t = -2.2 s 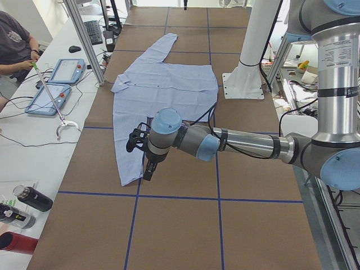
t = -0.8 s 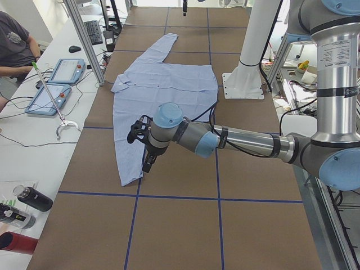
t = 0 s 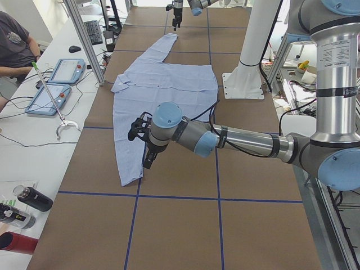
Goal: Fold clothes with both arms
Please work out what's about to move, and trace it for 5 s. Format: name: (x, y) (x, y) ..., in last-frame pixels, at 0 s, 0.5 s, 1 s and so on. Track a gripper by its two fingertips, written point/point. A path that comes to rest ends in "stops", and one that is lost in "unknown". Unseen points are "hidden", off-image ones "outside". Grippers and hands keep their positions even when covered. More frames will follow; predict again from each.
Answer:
robot's right gripper: (175, 30)/(179, 27) (175, 33)/(178, 31) (175, 35)/(179, 32) (175, 36)/(179, 34) (175, 36)/(178, 35) (175, 35)/(175, 35) (167, 35)/(167, 35) (157, 46)/(157, 46) (152, 60)/(152, 60) (150, 71)/(150, 71) (150, 76)/(150, 76)

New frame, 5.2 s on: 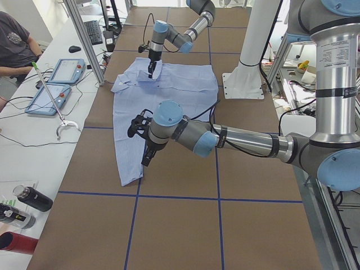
robot's left gripper: (146, 162)/(156, 145) (146, 162)/(156, 144) (146, 161)/(156, 144) (146, 161)/(156, 144) (146, 160)/(155, 143) (139, 161)/(148, 144) (132, 172)/(139, 155) (139, 176)/(142, 160) (144, 178)/(146, 165) (143, 176)/(144, 164) (137, 178)/(137, 165)
robot's right gripper: (150, 77)/(150, 77) (149, 80)/(149, 80) (149, 82)/(149, 82) (149, 85)/(149, 85) (149, 87)/(149, 86) (147, 89)/(150, 84) (144, 78)/(150, 73) (147, 60)/(152, 55) (150, 53)/(155, 49) (150, 52)/(155, 48) (151, 49)/(156, 46)

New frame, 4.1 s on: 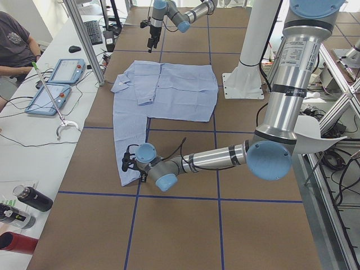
light blue striped shirt: (157, 101) (157, 101) (157, 101) (157, 101) (157, 101) (157, 100) (158, 99) (160, 95) (163, 92) stops
robot's left gripper: (144, 178)/(146, 166) (142, 176)/(143, 163) (137, 178)/(137, 165) (136, 179)/(136, 167) (137, 179)/(136, 169) (138, 178)/(137, 173) (131, 151)/(131, 150) (126, 93)/(126, 93) (149, 62)/(149, 62) (156, 58)/(156, 58) (158, 58)/(158, 53)
robot's right gripper: (150, 52)/(155, 48) (150, 52)/(155, 48) (151, 48)/(156, 45) (151, 46)/(156, 42) (152, 45)/(157, 41) (152, 45)/(157, 41) (154, 41)/(159, 37) (156, 36)/(160, 31) (159, 28)/(163, 23) (161, 26)/(165, 21) (161, 26)/(165, 21)

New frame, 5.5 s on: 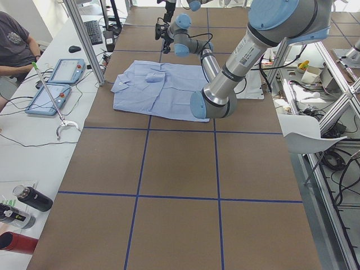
robot's left gripper: (162, 52)/(162, 39) (166, 54)/(168, 42) (155, 68)/(160, 57) (156, 76)/(159, 67) (156, 76)/(159, 66) (156, 76)/(160, 66) (156, 76)/(160, 66) (157, 76)/(160, 66) (157, 76)/(160, 66) (159, 80)/(161, 69) (179, 92)/(180, 79)
robot's right gripper: (165, 26)/(169, 22) (177, 42)/(183, 39) (198, 57)/(204, 54) (205, 63)/(212, 61) (206, 65)/(212, 63) (207, 66)/(212, 64) (207, 68)/(213, 65) (207, 68)/(212, 65) (208, 67)/(210, 67) (209, 64)/(209, 64) (209, 60)/(209, 60)

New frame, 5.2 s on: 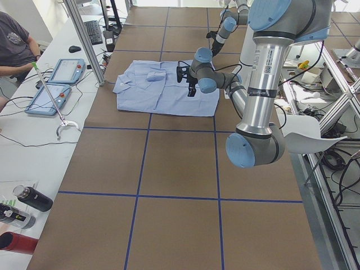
light blue striped shirt: (168, 88) (168, 88) (169, 87) (169, 87) (169, 86) (169, 86) (169, 86) (168, 84) (166, 82) (161, 83) (158, 83)
robot's left gripper: (188, 95)/(187, 83) (204, 105)/(200, 94) (210, 110)/(206, 100) (214, 112)/(211, 103) (214, 114)/(211, 106) (213, 113)/(211, 108) (212, 111)/(212, 110) (214, 100)/(214, 99) (215, 86)/(215, 86) (200, 83)/(200, 83) (182, 84)/(182, 84)
robot's right gripper: (209, 60)/(209, 60) (209, 59)/(209, 59) (208, 57)/(209, 57) (208, 57)/(208, 57) (208, 57)/(208, 57) (208, 57)/(208, 57) (208, 57)/(208, 57) (209, 54)/(209, 54) (208, 49)/(208, 49) (199, 47)/(199, 47) (186, 41)/(187, 41)

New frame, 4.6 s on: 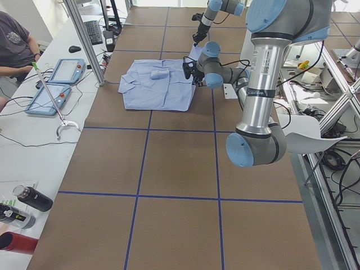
light blue striped shirt: (160, 83) (158, 83) (155, 83) (153, 83) (152, 83) (150, 83) stops
robot's left gripper: (195, 84)/(195, 84) (180, 84)/(180, 84) (180, 78)/(180, 78) (179, 76)/(178, 76) (165, 80)/(165, 80) (148, 86)/(148, 86) (139, 92)/(139, 92) (135, 97)/(135, 97) (129, 102)/(129, 102) (121, 109)/(119, 99) (128, 110)/(126, 97)
robot's right gripper: (195, 46)/(195, 46) (185, 39)/(185, 39) (180, 36)/(180, 36) (175, 32)/(175, 32) (164, 33)/(165, 33) (158, 37)/(158, 37) (149, 45)/(149, 45) (146, 52)/(146, 52) (140, 54)/(141, 54) (130, 48)/(138, 48) (141, 49)/(150, 49)

